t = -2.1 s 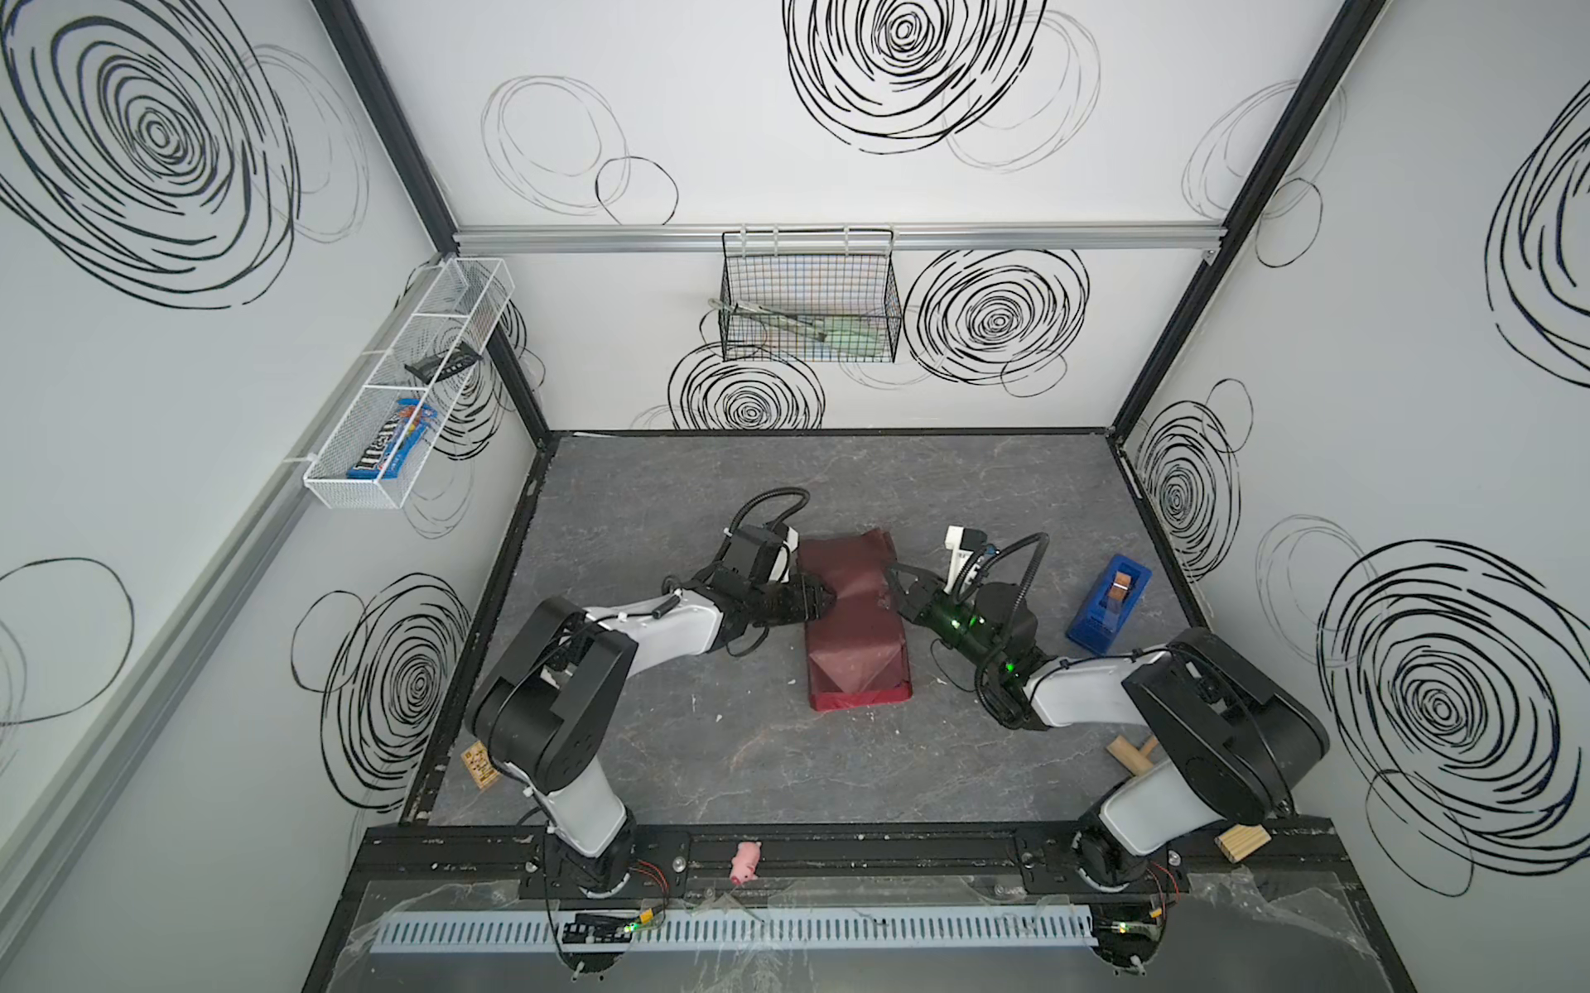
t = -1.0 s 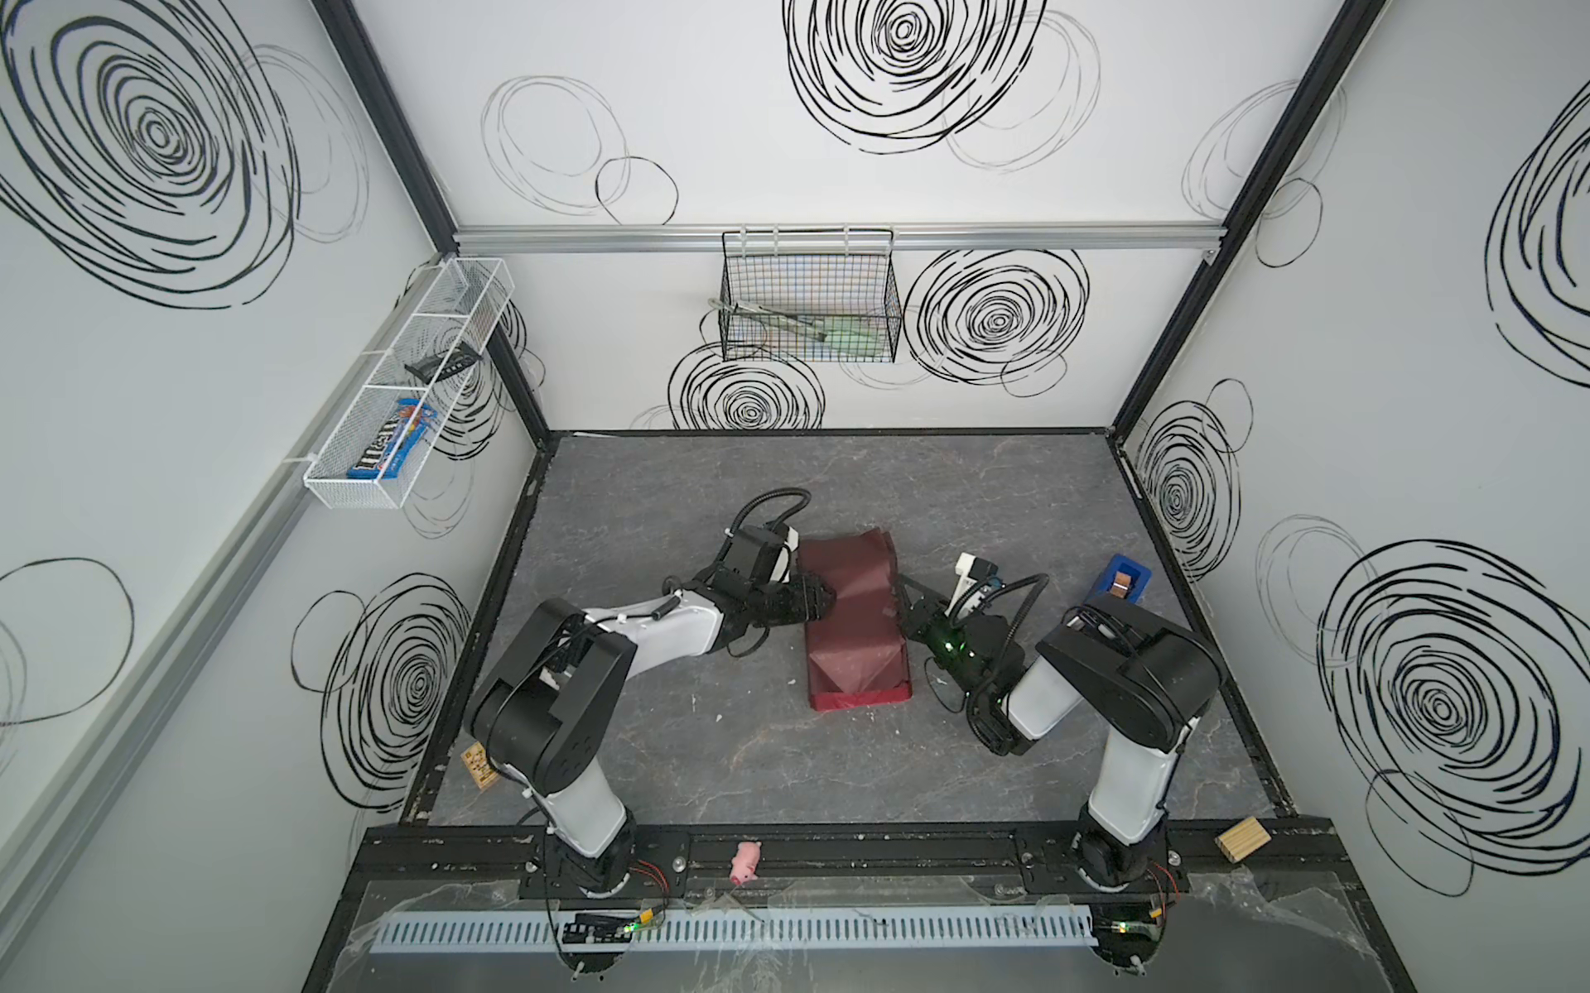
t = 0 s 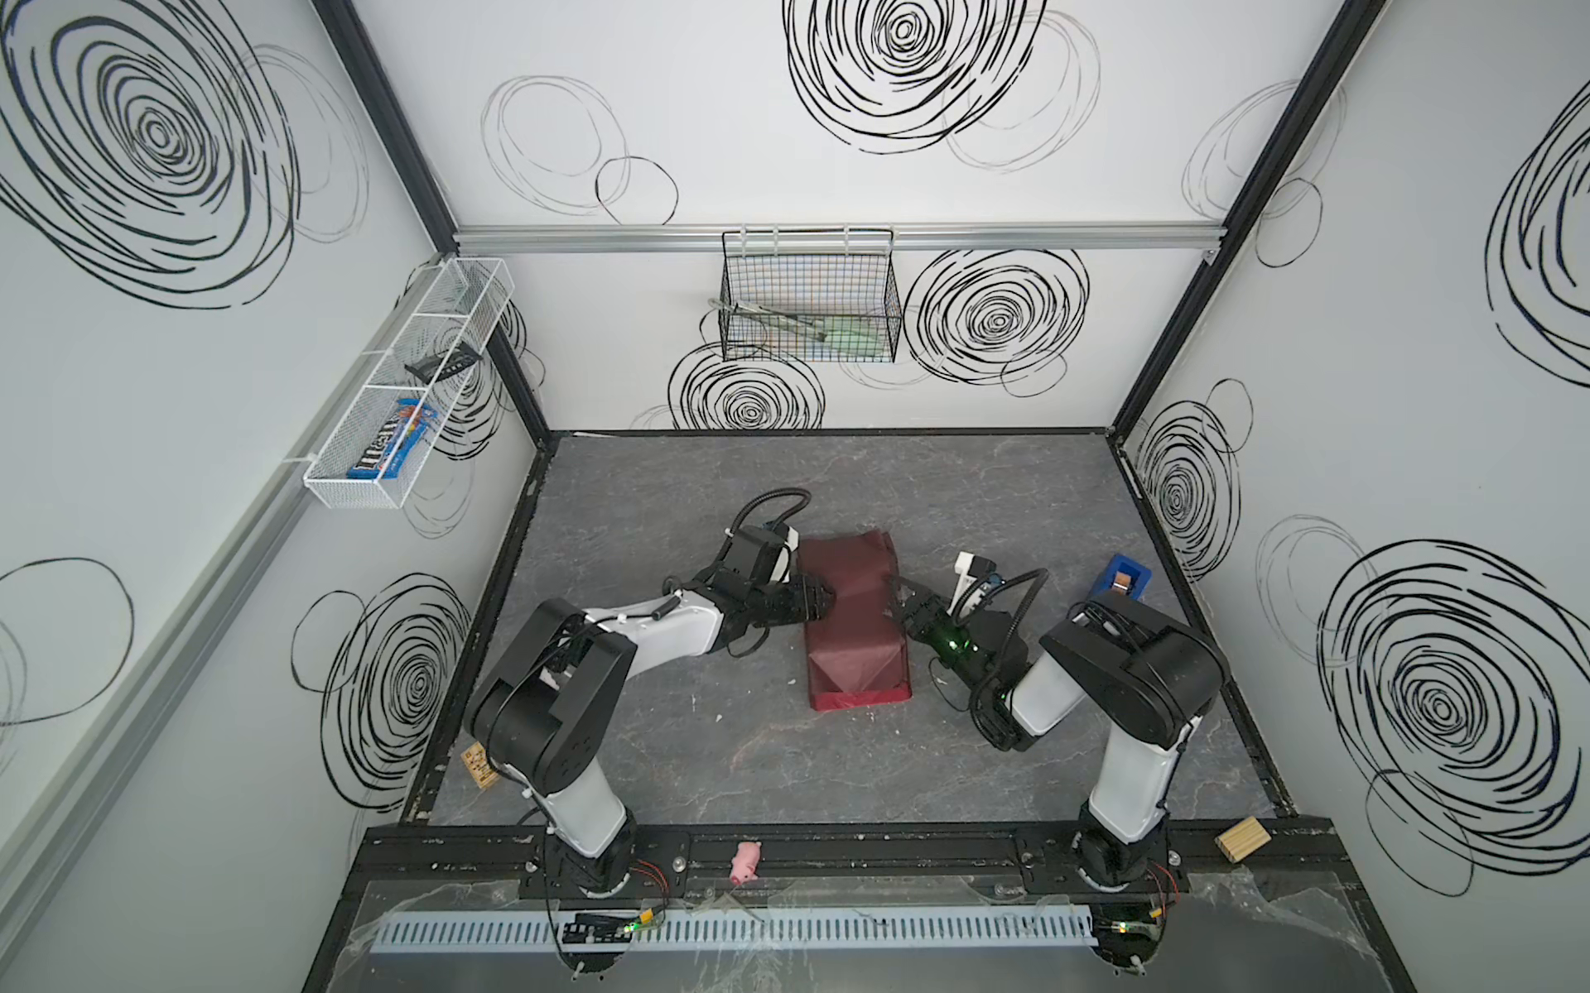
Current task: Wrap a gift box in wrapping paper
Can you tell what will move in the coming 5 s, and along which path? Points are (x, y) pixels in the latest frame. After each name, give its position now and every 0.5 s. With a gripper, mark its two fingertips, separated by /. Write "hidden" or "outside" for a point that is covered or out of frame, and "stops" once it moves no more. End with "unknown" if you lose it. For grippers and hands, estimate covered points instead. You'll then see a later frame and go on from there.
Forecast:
right gripper: (887, 611)/(897, 581) (926, 597)/(922, 560) (934, 592)/(921, 559) (913, 598)/(907, 581) (900, 601)/(900, 593) (898, 599)/(898, 592) (900, 593)/(900, 586) (893, 594)/(893, 586) (877, 603)/(877, 596) (995, 539)/(997, 521) (1046, 548)/(1055, 534)

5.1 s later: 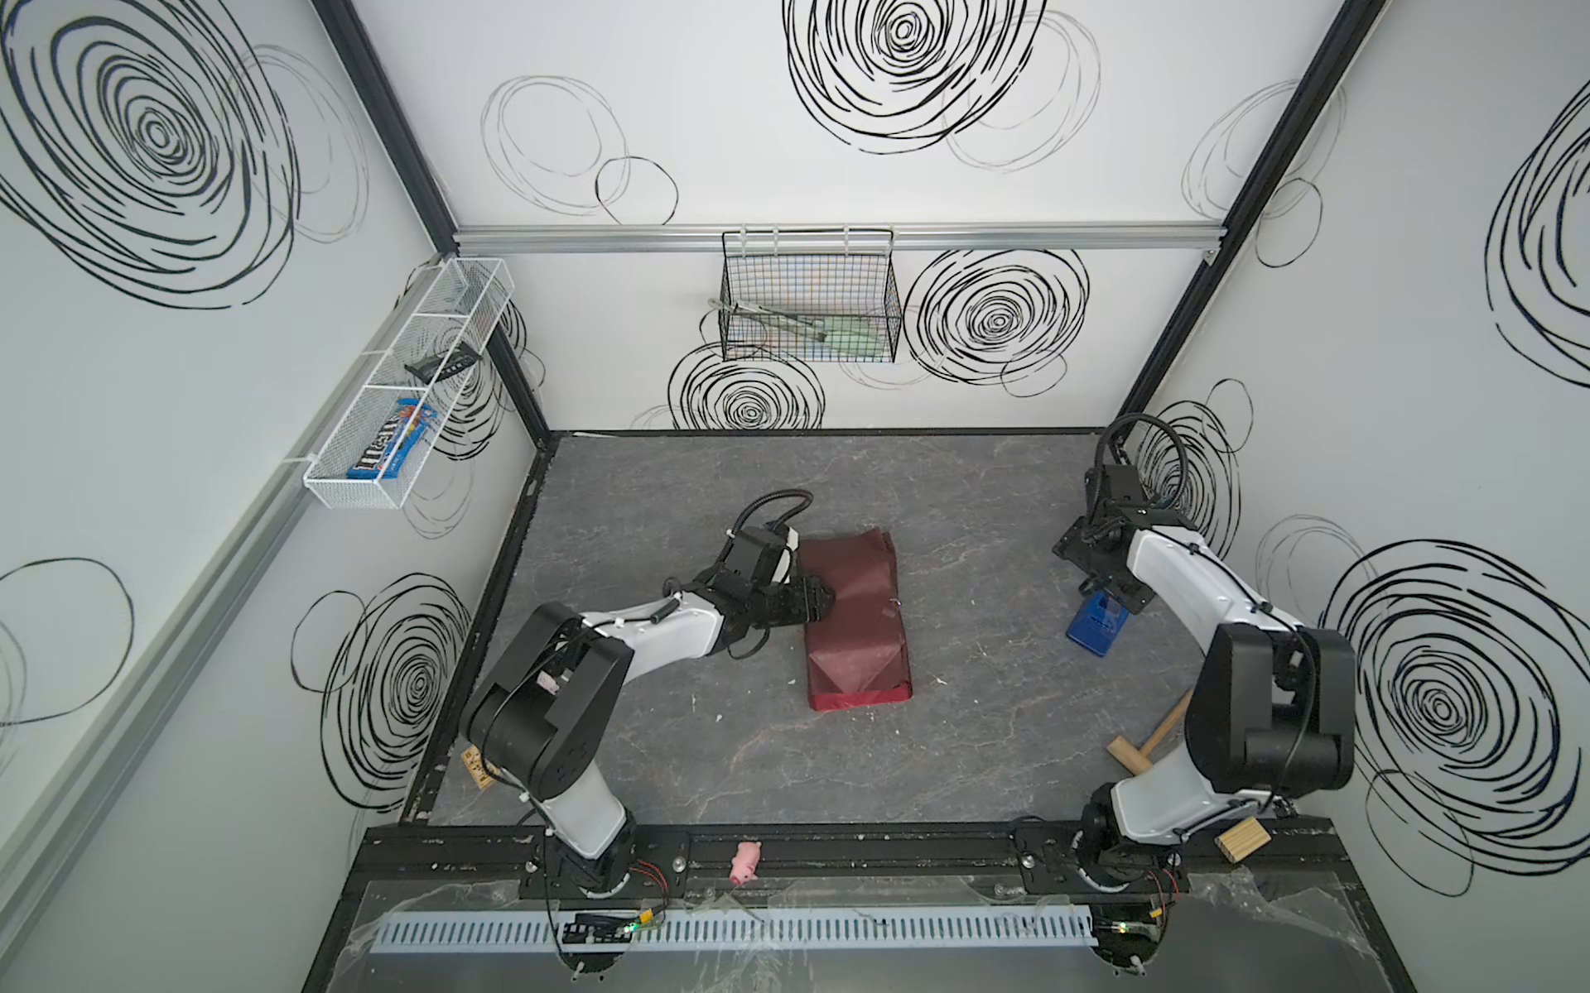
blue tape dispenser: (1108, 603) (1108, 603) (1108, 603) (1108, 603) (1053, 536) (1033, 532) (1013, 527) stops
left gripper: (837, 596)/(837, 603) (835, 596)/(835, 603) (835, 596)/(835, 603) (835, 596)/(835, 603) (835, 596)/(835, 603) (835, 596)/(835, 603) (835, 596)/(835, 603) (835, 596)/(835, 603) (835, 598)/(835, 605) (819, 588)/(819, 598) (813, 660)/(813, 669)
right gripper: (1053, 554)/(1063, 541) (1066, 564)/(1083, 549) (1071, 568)/(1098, 561) (1086, 581)/(1106, 576) (1038, 514)/(1058, 511) (1036, 510)/(1056, 499) (1034, 507)/(1054, 487) (1014, 526)/(1021, 516) (1015, 533)/(1018, 525) (954, 544)/(953, 536) (899, 584)/(899, 577)

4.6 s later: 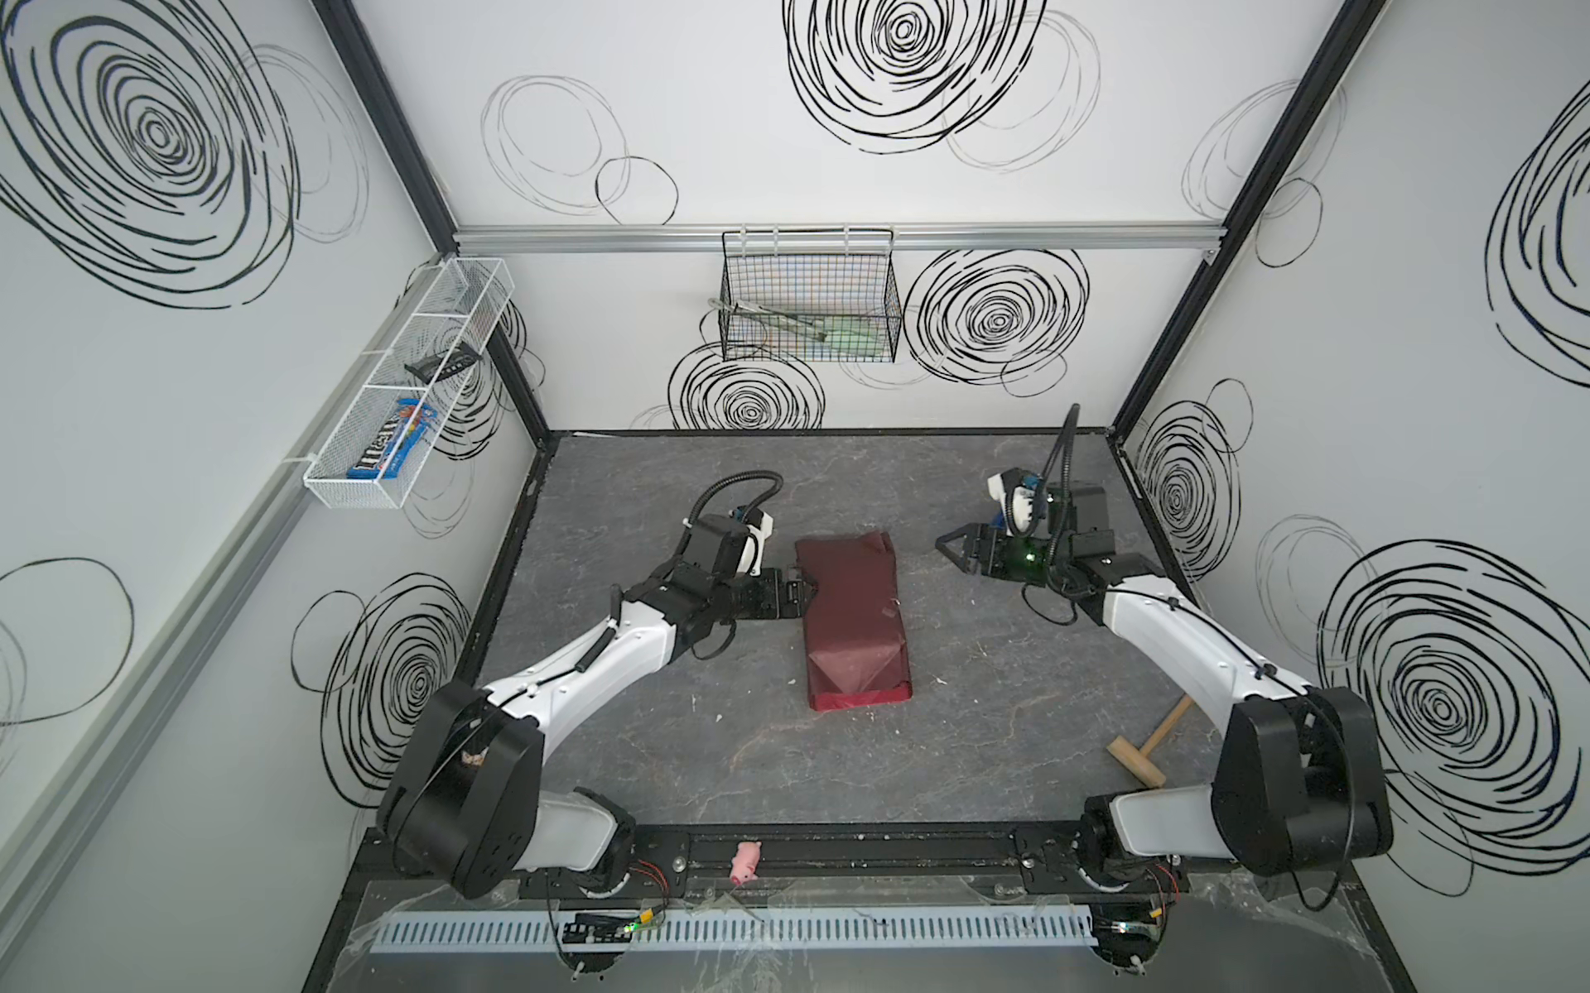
left gripper: (815, 586)/(815, 596) (812, 678)/(812, 688) (822, 688)/(822, 695) (823, 687)/(823, 695) (825, 685)/(825, 693) (825, 673)/(825, 680) (827, 667)/(827, 674) (827, 665)/(827, 673) (829, 670)/(829, 677) (828, 661)/(828, 668) (825, 641)/(825, 649)
right gripper: (939, 546)/(937, 539) (889, 593)/(889, 586) (887, 604)/(887, 596) (879, 606)/(879, 598) (877, 606)/(877, 598) (879, 608)/(879, 601) (879, 608)/(879, 601) (879, 608)/(879, 601) (879, 608)/(879, 601) (884, 617)/(884, 609) (891, 631)/(891, 624)

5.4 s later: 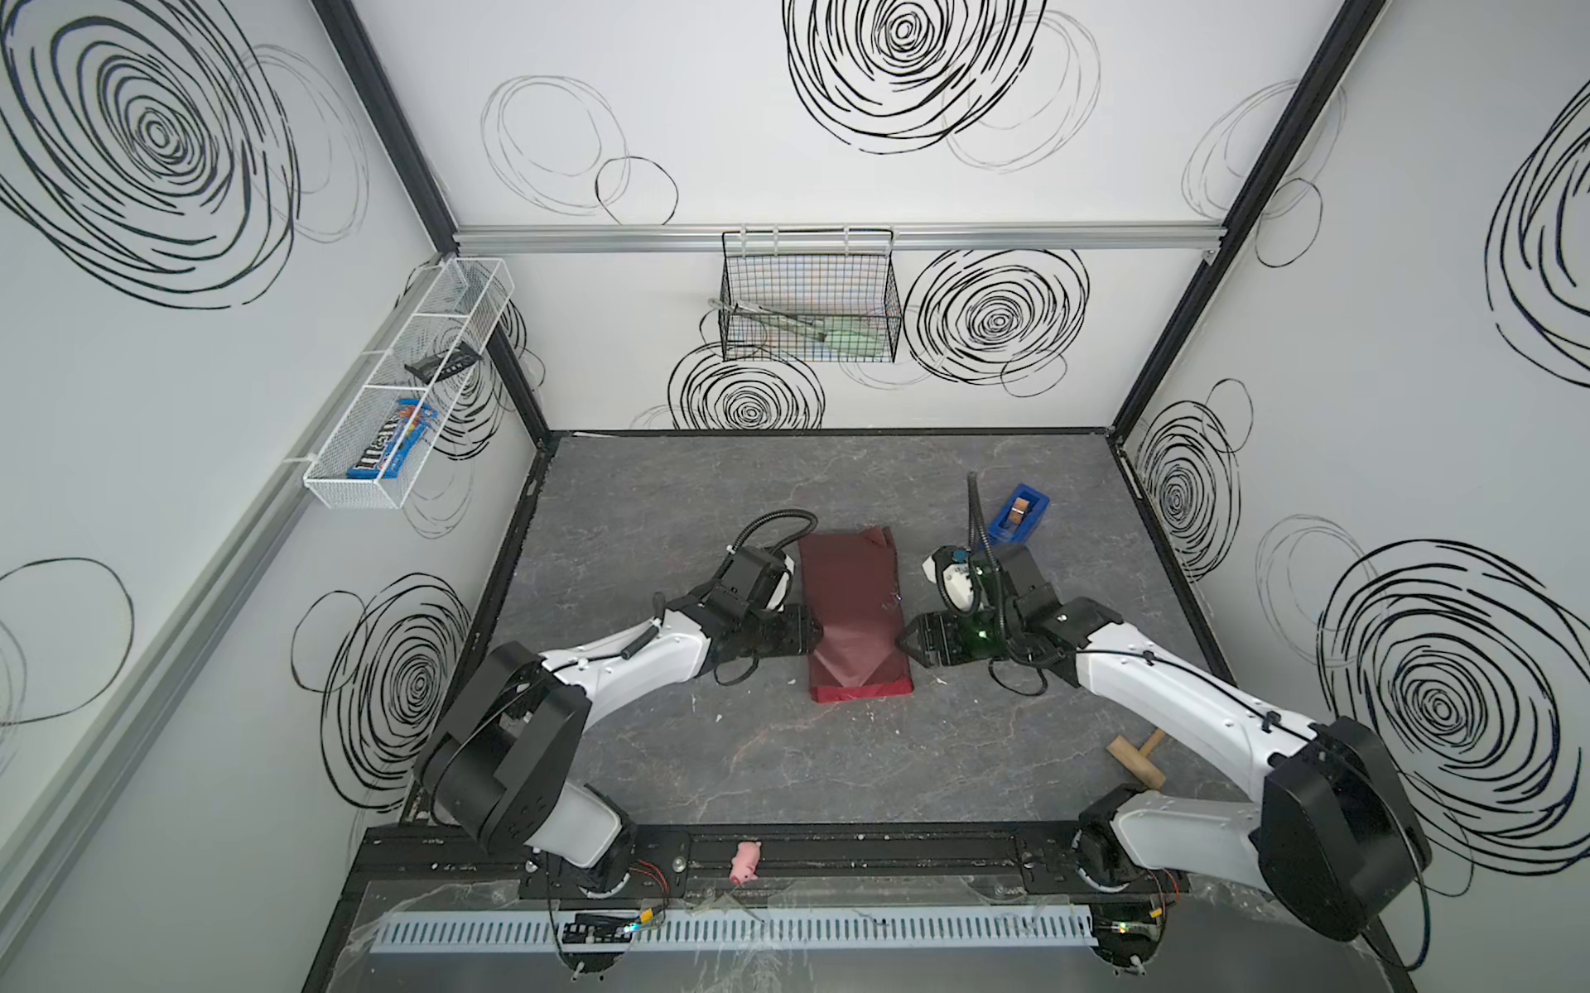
left gripper: (822, 626)/(822, 633) (825, 628)/(825, 636) (820, 633)/(820, 640) (820, 633)/(820, 640) (820, 633)/(820, 640) (824, 633)/(824, 640) (837, 650)/(834, 656) (852, 670)/(845, 675) stops
right gripper: (897, 643)/(897, 636) (897, 675)/(897, 668) (899, 669)/(899, 662) (895, 664)/(895, 656) (894, 663)/(894, 655) (894, 661)/(894, 653) (900, 652)/(900, 643) (907, 640)/(907, 631) (927, 631)/(927, 623) (927, 648)/(927, 640) (928, 649)/(928, 641)

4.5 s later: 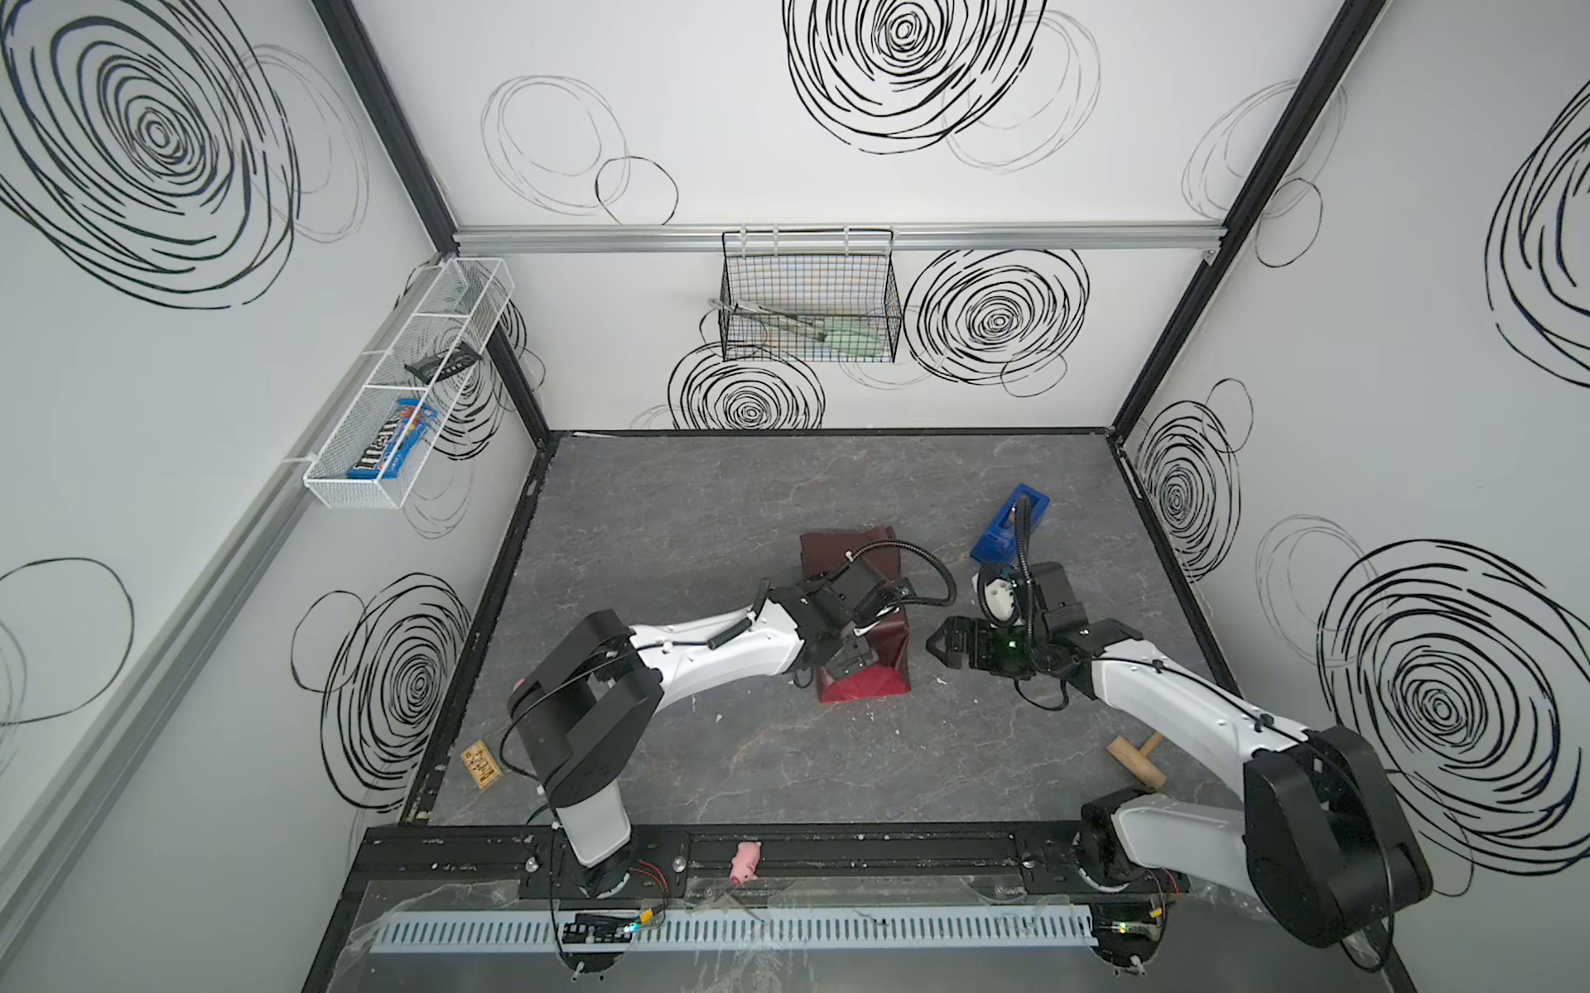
right gripper: (927, 648)/(927, 640) (928, 649)/(928, 641) (930, 650)/(930, 642) (932, 650)/(932, 643) (919, 657)/(919, 649) (917, 660)/(917, 652) (907, 658)/(907, 651) (886, 654)/(886, 646) stops

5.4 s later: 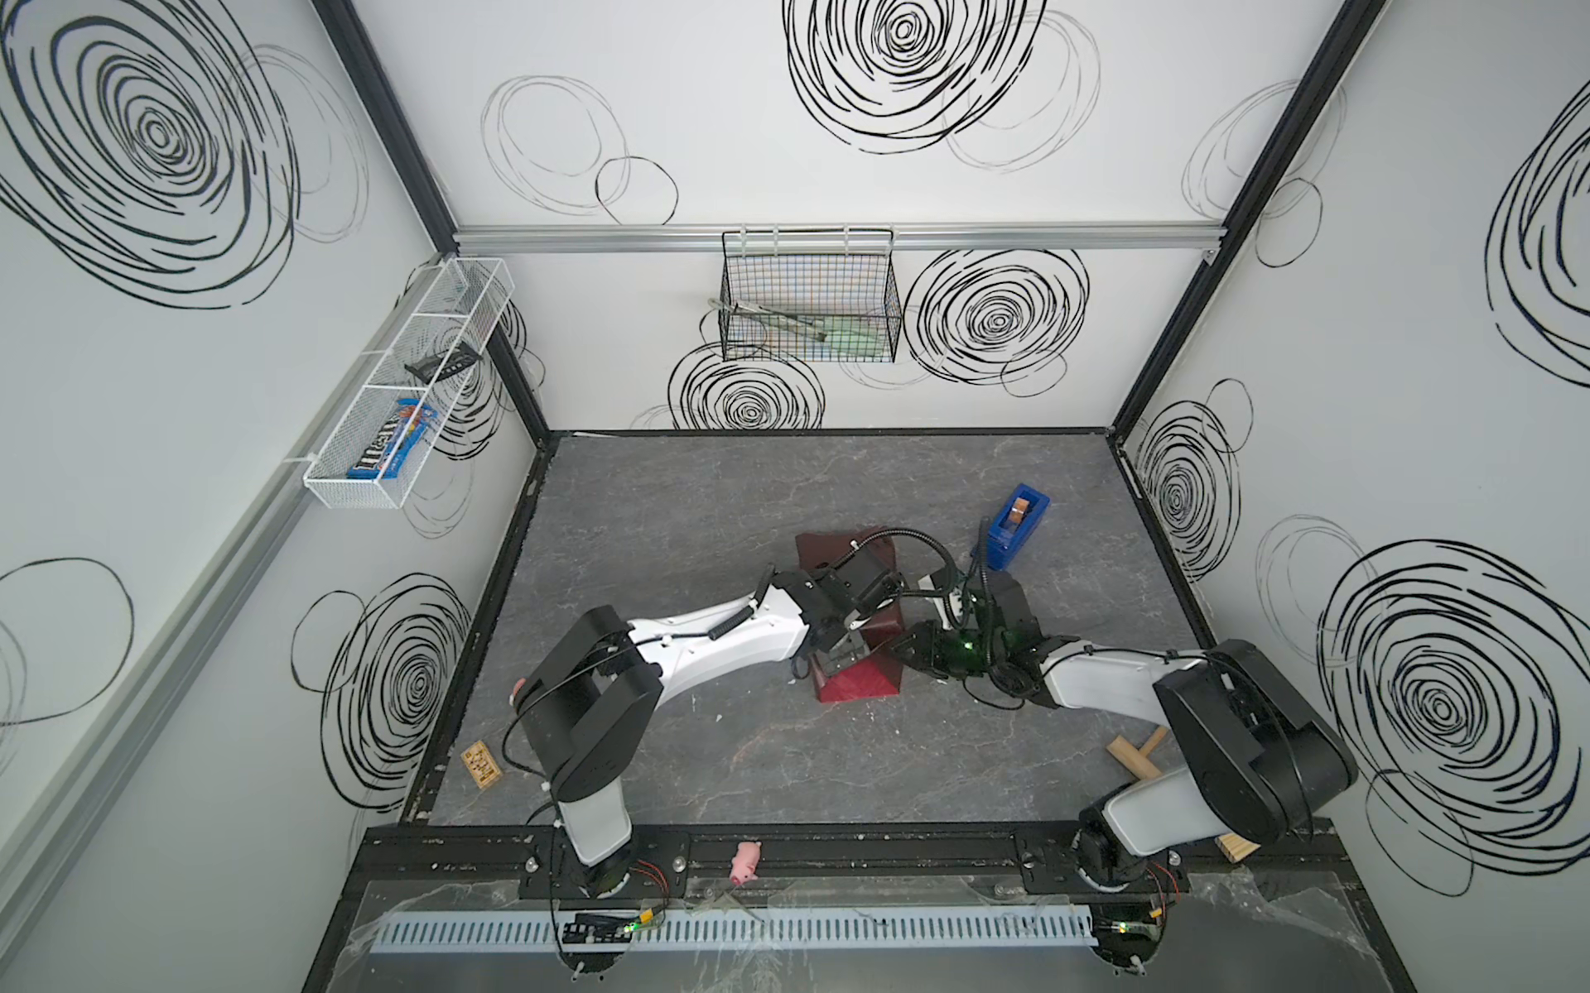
right gripper: (882, 653)/(882, 645) (882, 649)/(882, 642) (895, 651)/(895, 643) (918, 656)/(918, 648) (919, 673)/(919, 665) (897, 670)/(897, 663) (891, 662)/(891, 655) (885, 654)/(885, 646) stops

